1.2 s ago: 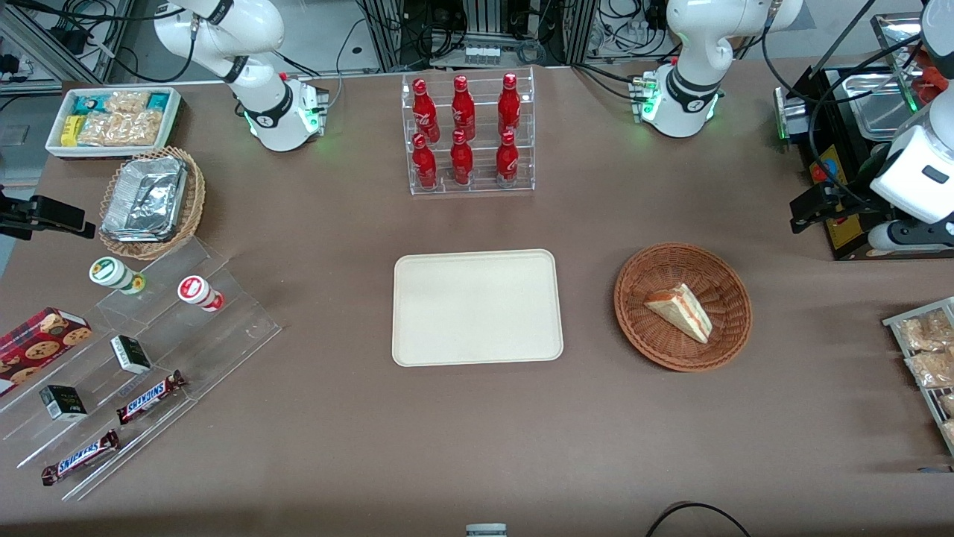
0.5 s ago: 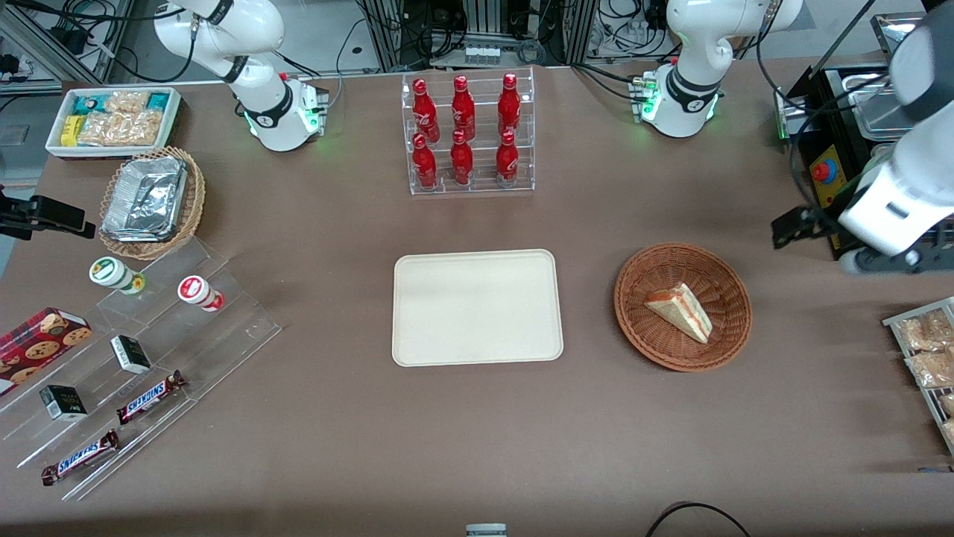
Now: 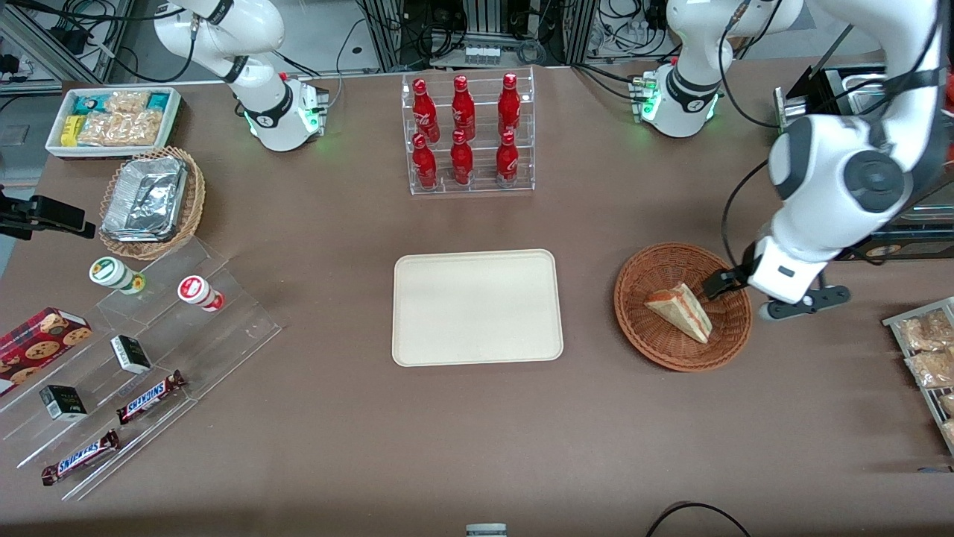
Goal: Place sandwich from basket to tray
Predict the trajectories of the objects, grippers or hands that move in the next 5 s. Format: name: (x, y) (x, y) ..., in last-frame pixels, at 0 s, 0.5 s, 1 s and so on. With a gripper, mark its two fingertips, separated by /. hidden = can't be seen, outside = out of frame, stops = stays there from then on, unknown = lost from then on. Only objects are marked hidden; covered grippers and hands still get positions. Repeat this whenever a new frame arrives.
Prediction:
triangular sandwich: (680, 312) (680, 312) (680, 312) (680, 316) (674, 313) (606, 311) (521, 309) (489, 313) (480, 311) stops
gripper: (712, 296)/(757, 284) (672, 307)/(703, 284) (664, 309)/(693, 286) (669, 312)/(683, 299) (678, 302)/(684, 297) (595, 292)/(603, 288) (504, 292)/(512, 291) (476, 294)/(484, 294) (472, 294)/(480, 295) (462, 292)/(485, 292) (474, 285)/(519, 282)

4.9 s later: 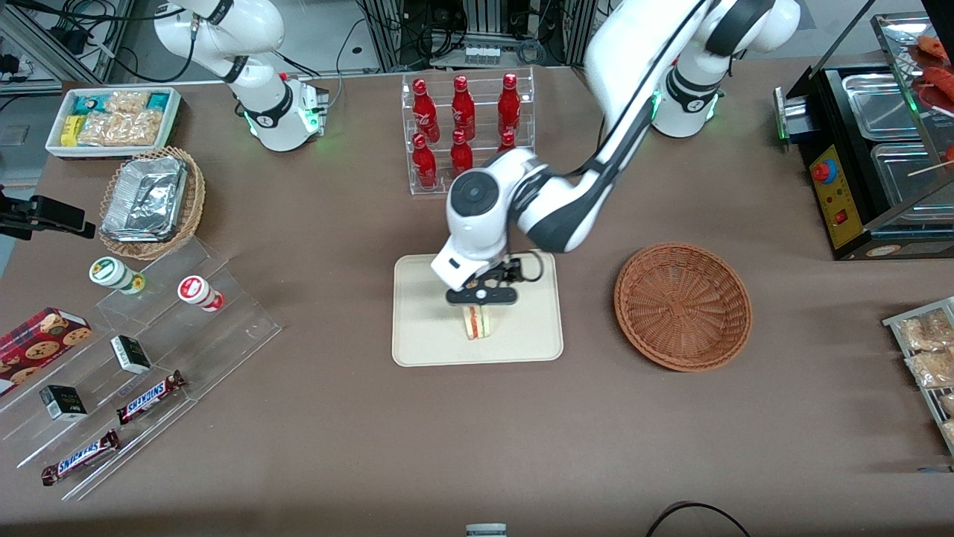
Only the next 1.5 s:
gripper: (464, 287)/(506, 285) (548, 274)/(599, 262) (688, 250)/(743, 237) (769, 228)/(830, 227)

